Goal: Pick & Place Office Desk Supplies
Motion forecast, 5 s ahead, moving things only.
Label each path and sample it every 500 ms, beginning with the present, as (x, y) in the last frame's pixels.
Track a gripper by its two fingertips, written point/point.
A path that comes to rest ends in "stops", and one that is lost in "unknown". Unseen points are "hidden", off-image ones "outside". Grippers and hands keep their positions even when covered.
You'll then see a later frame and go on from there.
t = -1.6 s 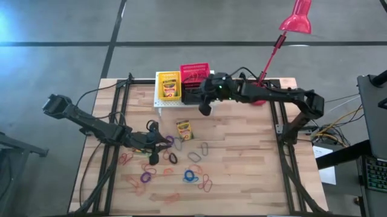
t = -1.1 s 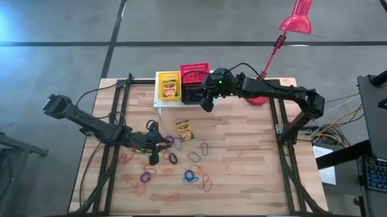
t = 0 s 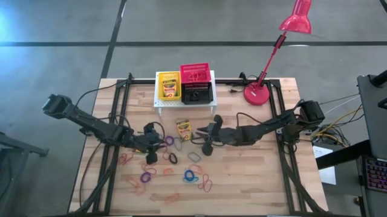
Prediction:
purple hair tie: (169, 140) (169, 140) (169, 140) (170, 140) (173, 137) (178, 128) (182, 130) (186, 131) (189, 110) (198, 96) (204, 96)
robot's left gripper: (165, 142)/(165, 146) (161, 131)/(163, 135) (164, 131)/(166, 137) (169, 135)/(171, 139) (174, 133)/(174, 134) (175, 123)/(176, 123) (179, 126)/(179, 126) (179, 128)/(181, 131) (179, 130)/(182, 137) stops
robot's right gripper: (196, 132)/(197, 130) (195, 132)/(196, 129) (195, 131)/(196, 129) (195, 131)/(196, 129) (193, 136)/(194, 133) (188, 136)/(191, 128) (180, 132)/(183, 125) (188, 132)/(189, 132) (190, 114)/(191, 114) (201, 94)/(202, 92) (202, 98)/(205, 92)

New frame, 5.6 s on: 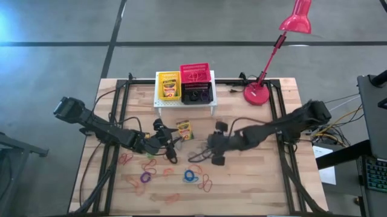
grey rubber band: (204, 149) (204, 149) (204, 149) (205, 143) (204, 122) (203, 95) (201, 74) stops
robot's right gripper: (206, 146)/(207, 140) (207, 148)/(209, 140) (204, 147)/(204, 143) (206, 144)/(206, 144) (202, 111)/(202, 111) (200, 69)/(200, 69) (204, 67)/(206, 65) (201, 89)/(204, 85) (207, 143)/(207, 139) (204, 160)/(203, 153) (200, 160)/(198, 155)

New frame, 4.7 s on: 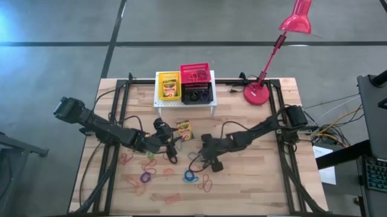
grey rubber band: (194, 157) (194, 157) (199, 132) hidden hidden hidden (194, 77) stops
robot's left gripper: (179, 129)/(182, 136) (179, 130)/(182, 137) (178, 130)/(182, 137) (179, 130)/(182, 136) (179, 129)/(182, 136) (179, 130)/(182, 137) (179, 130)/(182, 137) (179, 131)/(182, 138) (179, 141)/(181, 148) (172, 155)/(174, 161) (170, 157)/(173, 163)
robot's right gripper: (201, 161)/(198, 153) (200, 157)/(199, 155) (201, 142)/(201, 142) (204, 88)/(204, 88) (195, 75)/(195, 75) (191, 75)/(193, 71) (193, 103)/(194, 96) (204, 160)/(202, 153) (197, 173)/(195, 167) (189, 173)/(186, 169) (186, 170)/(186, 170)

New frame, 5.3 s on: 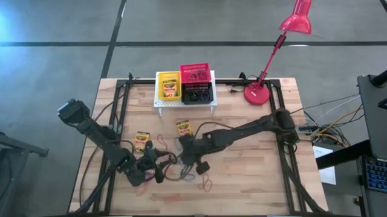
blue hair tie: (185, 169) (188, 137) (190, 104) (191, 96) stops
black hair tie: (173, 159) (173, 159) (173, 159) (173, 159) (173, 159) (173, 159) (173, 159) (173, 159) (175, 154) (178, 148) (180, 145)
robot's left gripper: (171, 153)/(174, 159) (174, 136)/(177, 143) (176, 139)/(178, 145) (176, 139)/(178, 146) (178, 146)/(180, 153) (169, 152)/(169, 159) (171, 150)/(171, 156) (171, 151)/(171, 156) (175, 154)/(175, 158) (175, 145)/(175, 146) (178, 139)/(178, 140)
robot's right gripper: (184, 158)/(184, 158) (198, 94)/(198, 94) (196, 88)/(196, 88) (195, 91)/(198, 86) (200, 135)/(201, 129) (191, 145)/(192, 141) (189, 146)/(189, 143) (189, 146)/(189, 143) (189, 145)/(189, 143) (188, 146)/(189, 143) (188, 144)/(190, 138)

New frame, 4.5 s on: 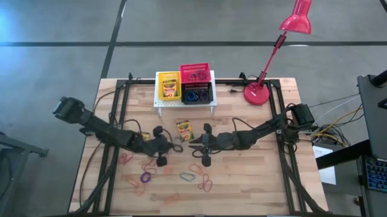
black hair tie: (178, 148) (180, 145) (182, 141) (182, 141) (183, 140) (189, 107) (197, 94) (201, 95) stops
robot's left gripper: (175, 145)/(175, 146) (178, 139)/(178, 140) (179, 139)/(179, 139) (179, 139)/(179, 139) (179, 138)/(180, 140) (178, 138)/(180, 144) (178, 138)/(179, 144) (177, 138)/(179, 144) (177, 139)/(179, 146) (173, 137)/(174, 139) (174, 137)/(174, 137)
robot's right gripper: (188, 146)/(189, 143) (188, 144)/(190, 138) (187, 144)/(189, 137) (186, 142)/(187, 137) (187, 141)/(187, 140) (198, 113)/(198, 112) (205, 94)/(205, 93) (204, 95)/(207, 89) (198, 138)/(199, 131) (196, 141)/(198, 137) (189, 135)/(189, 135)

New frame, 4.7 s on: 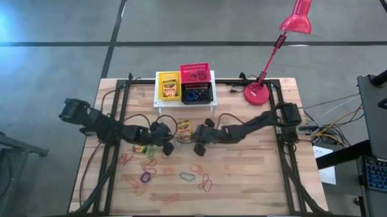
grey rubber band: (178, 143) (179, 145) (179, 146) (182, 146) (185, 145) (187, 145) (187, 145) (191, 145) (199, 148) stops
yellow crayon box: (184, 130) (188, 134) (192, 138) (193, 139) (193, 140) (192, 142) (192, 144) (195, 148) (200, 148) stops
robot's left gripper: (173, 137)/(174, 137) (175, 137)/(175, 138) (181, 148)/(181, 148) (184, 145)/(184, 146) (187, 146)/(187, 146) (188, 146)/(188, 146) (185, 146)/(186, 146) (184, 147)/(185, 149) (185, 143)/(189, 151) (189, 142)/(192, 148) (191, 149)/(192, 152)
robot's right gripper: (192, 137)/(192, 135) (192, 138)/(192, 138) (201, 155)/(201, 155) (201, 142)/(202, 140) (200, 144)/(202, 140) (196, 145)/(198, 142) (199, 145)/(199, 145) (202, 147)/(202, 147) (205, 145)/(205, 145) (206, 148)/(206, 146) (209, 152)/(212, 147)

